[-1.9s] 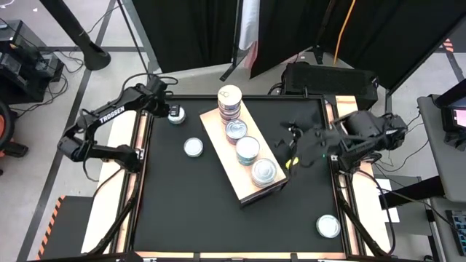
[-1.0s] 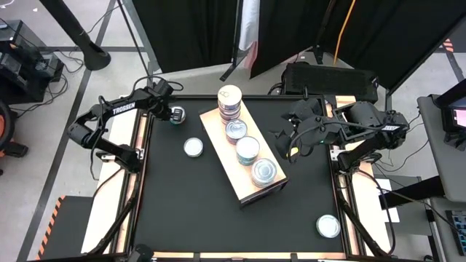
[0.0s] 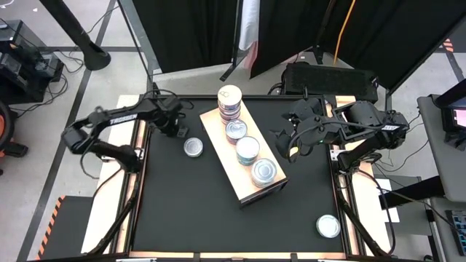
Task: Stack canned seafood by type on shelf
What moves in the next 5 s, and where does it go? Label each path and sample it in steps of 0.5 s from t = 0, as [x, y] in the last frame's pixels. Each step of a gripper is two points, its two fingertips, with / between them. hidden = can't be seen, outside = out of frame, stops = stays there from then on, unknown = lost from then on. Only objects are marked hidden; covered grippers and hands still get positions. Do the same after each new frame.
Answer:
teal-label can: hidden hidden [172, 118] [171, 118] [172, 130] [199, 133] [233, 133] [242, 138] [246, 144] stops
left gripper: [180, 131]/[177, 120] [179, 125]/[172, 119] [177, 120]/[166, 119] [176, 120]/[164, 119] [173, 130]/[169, 133] [199, 133]/[196, 137] [232, 134]/[229, 138] [243, 140]/[240, 143] [248, 146]/[244, 149] [249, 148]/[245, 151] [247, 144]/[243, 147]
right gripper: [276, 144]/[279, 148] [277, 144]/[280, 148] [277, 143]/[280, 148] [283, 142]/[286, 146] [285, 141]/[288, 146] [293, 133]/[296, 138] [303, 123]/[306, 128] [307, 121]/[309, 126] [308, 122]/[311, 127] [303, 125]/[306, 130] [282, 141]/[285, 146]

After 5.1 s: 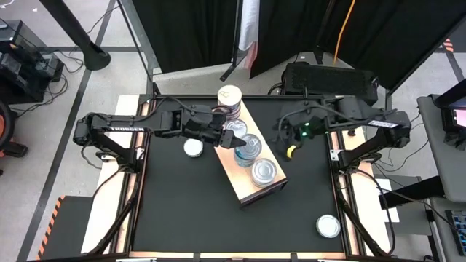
silver can: [193, 147] [193, 147] [193, 147] [193, 147] [193, 147] [190, 157] [185, 163] [180, 162] [179, 163] [186, 165] [218, 143]
left gripper: [246, 143]/[242, 146] [225, 145]/[224, 146] [189, 156]/[195, 145] [190, 159]/[199, 144] [192, 157]/[200, 145] [190, 164]/[196, 154] [186, 169]/[189, 159] [180, 168]/[183, 157] [180, 169]/[183, 157] [187, 172]/[189, 159] [218, 140]/[215, 145]
right gripper: [277, 146]/[280, 150] [283, 146]/[285, 151] [300, 145]/[303, 148] [286, 152]/[289, 155] [276, 161]/[279, 164] [273, 163]/[277, 166] [273, 163]/[277, 166] [273, 163]/[277, 166] [273, 165]/[277, 168] [275, 169]/[278, 172] [269, 161]/[272, 164]

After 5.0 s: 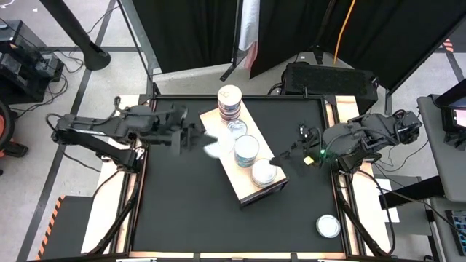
silver can: [218, 143] [253, 153] [257, 155] [265, 158] [275, 163] [268, 164] [272, 161] [274, 159] [262, 168] [266, 169] [266, 168]
left gripper: [218, 140]/[215, 145] [253, 151]/[248, 154] [256, 153]/[252, 156] [253, 137]/[249, 140] [247, 115]/[244, 119] [238, 109]/[235, 114] [231, 105]/[228, 110] [227, 100]/[224, 106] [225, 94]/[221, 100] [225, 92]/[221, 98] [224, 90]/[221, 96]
right gripper: [269, 161]/[272, 164] [264, 154]/[268, 158] [264, 155]/[268, 159] [273, 159]/[276, 162] [282, 163]/[285, 166] [275, 164]/[278, 167] [278, 161]/[281, 164] [280, 161]/[284, 163] [268, 170]/[271, 173] [271, 172]/[274, 174] [276, 169]/[281, 171]

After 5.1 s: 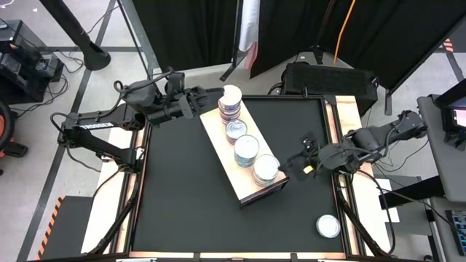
green-label can: [328, 226] [328, 226] [328, 226] [328, 226] [328, 226] [328, 227] [323, 226] [327, 228] [324, 222] [319, 214] [309, 210]
left gripper: [224, 90]/[221, 95] [226, 96]/[224, 102] [226, 100]/[224, 107] [224, 105]/[222, 112] [224, 107]/[221, 114] [224, 107]/[221, 114] stops
right gripper: [277, 168]/[282, 170] [306, 184]/[311, 189] [315, 210]/[324, 218] [314, 221]/[328, 225] [314, 222]/[329, 224] [313, 224]/[328, 225] [306, 222]/[322, 219] [312, 224]/[327, 221] [311, 222]/[324, 216] [307, 218]/[320, 208] [305, 216]/[312, 205]

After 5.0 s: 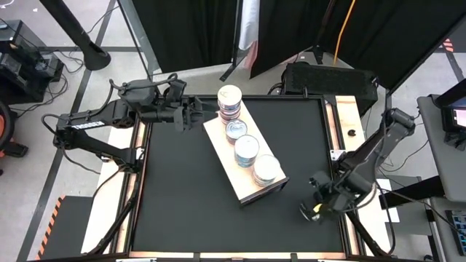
green-label can: [309, 210] [308, 208] [308, 208] [309, 216] [305, 216] [282, 162] [271, 157] [268, 160] [268, 160] [269, 164] [268, 165]
left gripper: [220, 108]/[218, 115] [220, 109]/[218, 116] [220, 108]/[218, 116] [220, 108]/[218, 116] [220, 108]/[218, 115] [219, 106]/[217, 114] [213, 99]/[210, 108] [209, 95]/[205, 103] stops
right gripper: [305, 216]/[312, 205] [305, 216]/[310, 202] [305, 216]/[310, 202] [304, 223]/[310, 209] [298, 221]/[306, 209] [270, 167]/[280, 158] [261, 158]/[274, 155] [268, 166]/[272, 155] [274, 168]/[275, 157] [275, 172]/[274, 162] [279, 170]/[276, 156]

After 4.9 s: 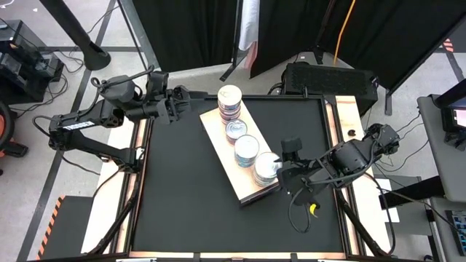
left gripper: [208, 93]/[205, 101] [205, 92]/[203, 99] [202, 99]/[200, 104] [200, 121]/[198, 123] [192, 131]/[191, 132] [189, 135]/[188, 136] [185, 137]/[183, 138] [184, 141]/[182, 143] [183, 145]/[181, 147] [183, 147]/[182, 149] [183, 150]/[182, 151]
right gripper: [276, 172]/[274, 161] [295, 151]/[294, 138] [318, 125]/[319, 122] [309, 142]/[310, 139] [302, 154]/[303, 152] [296, 159]/[297, 158] [292, 156]/[294, 155] stops

